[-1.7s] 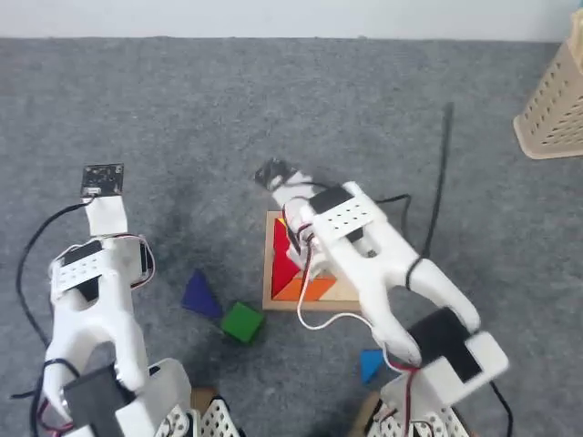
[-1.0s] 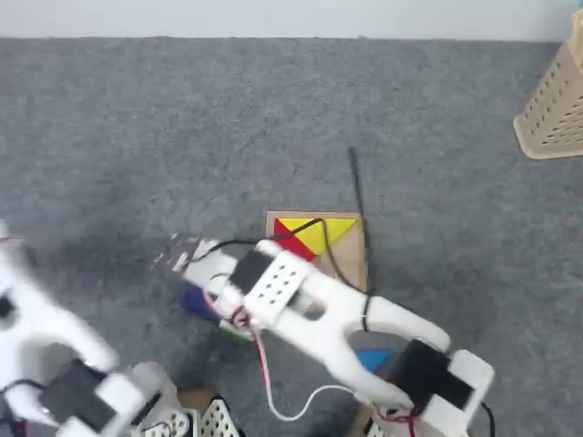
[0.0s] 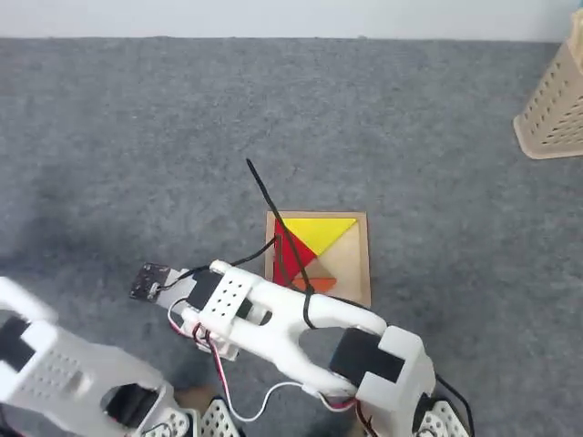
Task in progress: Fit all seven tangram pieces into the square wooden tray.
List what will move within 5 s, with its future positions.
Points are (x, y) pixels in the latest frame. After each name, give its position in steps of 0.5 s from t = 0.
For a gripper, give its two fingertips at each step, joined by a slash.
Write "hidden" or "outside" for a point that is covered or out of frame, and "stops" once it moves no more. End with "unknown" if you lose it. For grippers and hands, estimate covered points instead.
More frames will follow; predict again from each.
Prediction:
left gripper: outside outside (93, 255)/(119, 251) (104, 260)/(131, 257) (106, 259)/(133, 256) (107, 259)/(134, 257) stops
right gripper: (221, 339)/(234, 310) (269, 301)/(287, 277) (317, 263)/(339, 243) (325, 262)/(349, 244) (327, 268)/(351, 248) (338, 269)/(363, 249) (361, 288)/(383, 270) (370, 363)/(377, 336) (364, 362)/(373, 338) (359, 361)/(370, 341) (349, 347)/(362, 328)

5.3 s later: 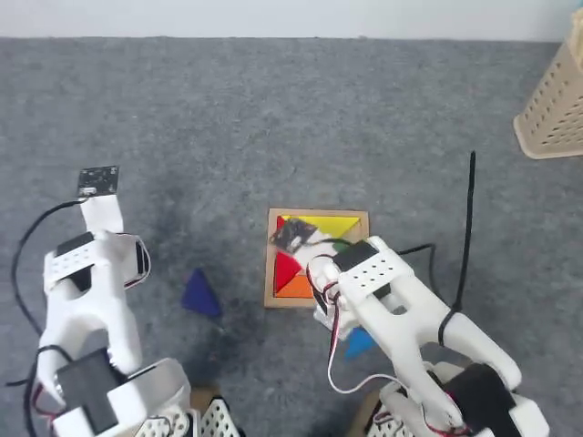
small light blue triangle: (359, 341) hidden hidden (384, 345) (380, 351) (377, 355) hidden hidden hidden (351, 238) (352, 238)
right gripper: (343, 336)/(358, 317) (350, 361)/(359, 339) (349, 363)/(359, 341) (368, 343)/(381, 323) (375, 356)/(387, 337) (373, 361)/(383, 343) (391, 330)/(405, 312) (371, 294)/(387, 280) (351, 257)/(369, 248) (339, 236)/(359, 228) (339, 235)/(361, 227)

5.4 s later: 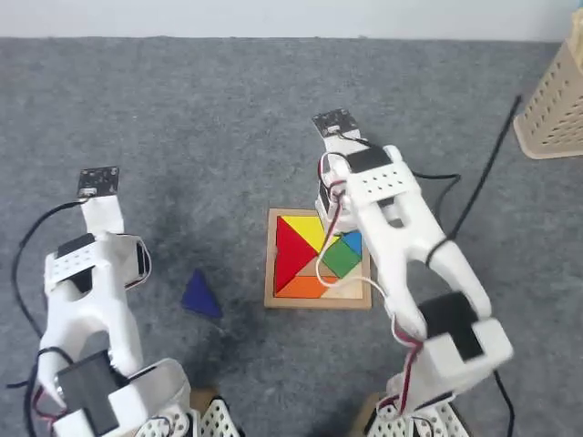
dark purple triangle: (200, 297) (200, 297) (200, 297) (200, 297) (200, 302) (219, 294) (251, 277) (284, 259) (304, 256) (314, 262) (319, 264)
left gripper: (110, 261)/(138, 259) (110, 261)/(138, 259) (104, 252)/(136, 257) (155, 266)/(190, 279) (177, 300)/(215, 312) (202, 301)/(239, 311) (237, 277)/(268, 289) (271, 253)/(298, 266) (293, 245)/(314, 261) (306, 247)/(320, 268) (312, 247)/(323, 270)
right gripper: (339, 235)/(363, 227) (391, 256)/(415, 250) (413, 290)/(436, 284) (416, 303)/(438, 296) stops

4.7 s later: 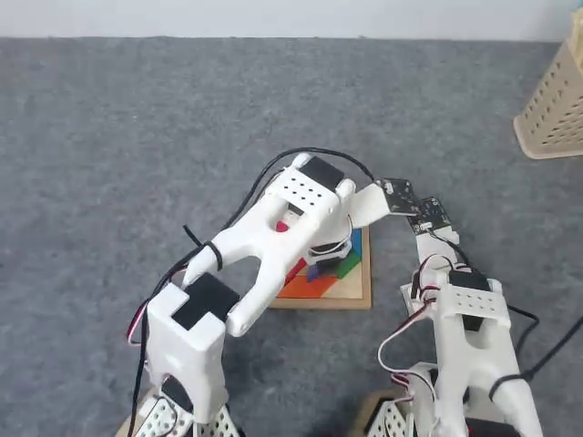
dark purple triangle: (319, 265) (319, 263) (334, 258) (326, 253) (318, 249) (315, 247) (316, 253) (314, 262) (308, 260) stops
left gripper: (312, 248)/(322, 271) (312, 246)/(323, 269) (322, 243)/(340, 261) (314, 238)/(333, 255) (307, 233)/(327, 248) (308, 227)/(330, 239) (317, 235)/(336, 249) (310, 246)/(328, 263) (277, 236)/(297, 245) (266, 233)/(287, 239) (269, 237)/(291, 241)

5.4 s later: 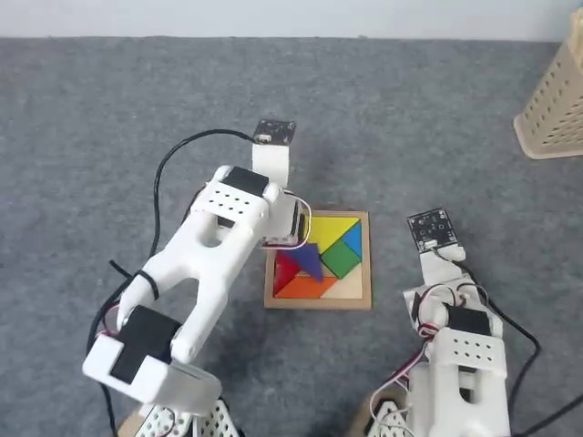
dark purple triangle: (305, 259) (306, 259) (308, 260) (312, 264) (316, 268) (318, 270) hidden hidden (348, 285) stops
left gripper: (271, 239)/(294, 242) (280, 246)/(304, 246) (287, 251)/(313, 250) (294, 256)/(319, 258) (301, 261)/(326, 265) (313, 269)/(336, 276) (327, 276)/(348, 288) (309, 263)/(335, 276) (252, 229)/(293, 239) (193, 215)/(236, 219) (195, 219)/(229, 223)
right gripper: (420, 304)/(443, 299) (420, 304)/(443, 299) (420, 304)/(443, 299) (420, 304)/(443, 299) (420, 304)/(443, 299) (420, 304)/(443, 299) (420, 304)/(443, 299) (420, 303)/(443, 297) (421, 300)/(444, 294) (422, 302)/(444, 297) (436, 312)/(456, 309)

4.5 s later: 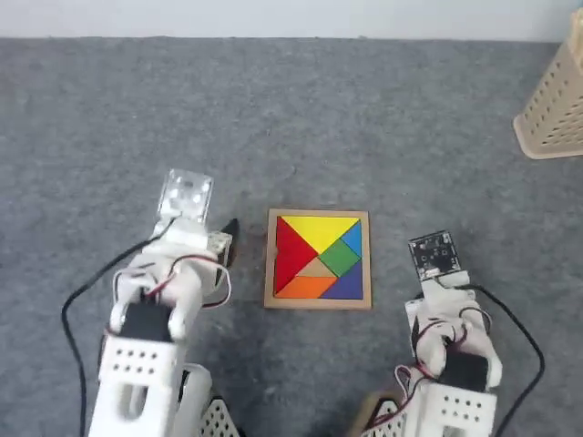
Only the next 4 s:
left gripper: (193, 215)/(236, 219) (195, 219)/(229, 223) (187, 231)/(219, 233) (187, 231)/(219, 233) (188, 236)/(219, 239) stops
right gripper: (422, 302)/(444, 297) (436, 312)/(456, 309) stops

